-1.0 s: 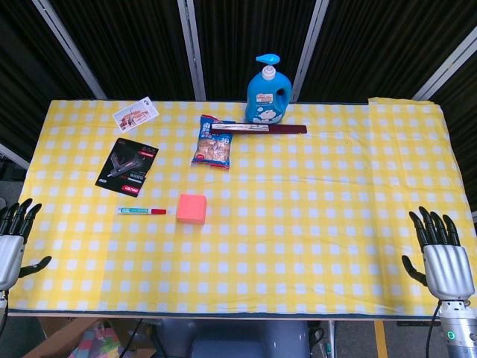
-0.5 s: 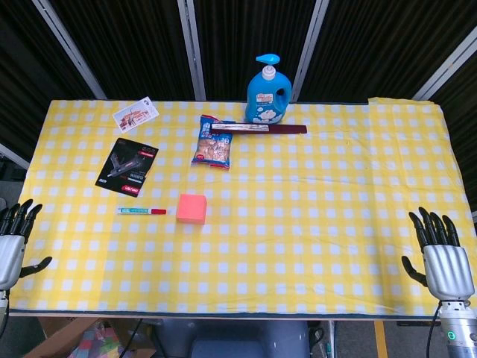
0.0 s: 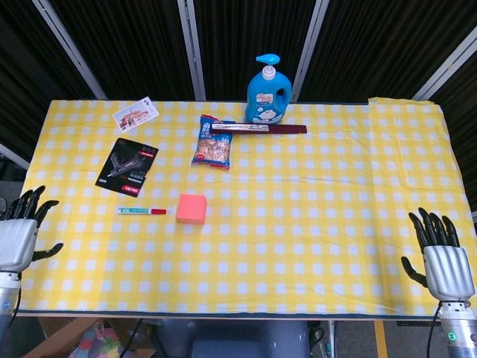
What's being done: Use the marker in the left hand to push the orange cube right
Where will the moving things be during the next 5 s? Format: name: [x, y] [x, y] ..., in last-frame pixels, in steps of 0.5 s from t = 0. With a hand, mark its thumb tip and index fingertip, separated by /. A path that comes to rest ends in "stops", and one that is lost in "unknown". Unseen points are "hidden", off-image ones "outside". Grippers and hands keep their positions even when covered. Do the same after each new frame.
red-capped marker: [142, 211] [142, 211] [142, 211] [142, 210] [145, 207] [156, 205] [173, 210] [187, 212] [193, 217] [216, 219] [235, 224]
orange cube: [192, 209] [192, 209] [192, 209] [192, 209] [192, 209] [195, 210] [212, 214] [227, 219] [233, 221] [253, 223] [272, 226]
left robot hand: [62, 245]/[58, 202] [105, 214]/[104, 198] [124, 212]/[123, 198] [135, 213]/[135, 203] [141, 212]/[142, 203] [151, 210]/[152, 202] [171, 214]/[173, 206] [183, 216]/[185, 208] [187, 220]/[189, 212] [210, 222]/[213, 214] [229, 227]/[232, 219]

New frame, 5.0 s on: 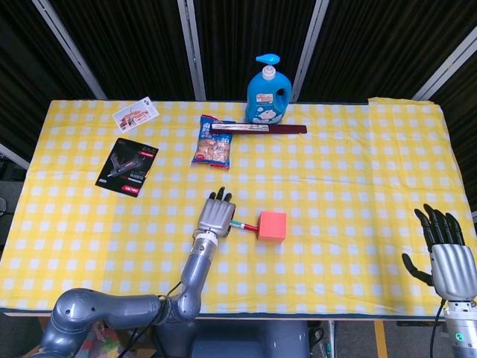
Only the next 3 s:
red-capped marker: [235, 224] [236, 221] [247, 223] [250, 223] [209, 211] [162, 206] [145, 207]
orange cube: [272, 226] [274, 226] [283, 228] [291, 229] stops
left robot hand: [229, 227]/[232, 219] [229, 224]/[233, 216] [240, 227]/[244, 218] [244, 226]/[248, 218] [202, 215]/[205, 207] [155, 211]/[155, 201] [138, 213]/[137, 203]

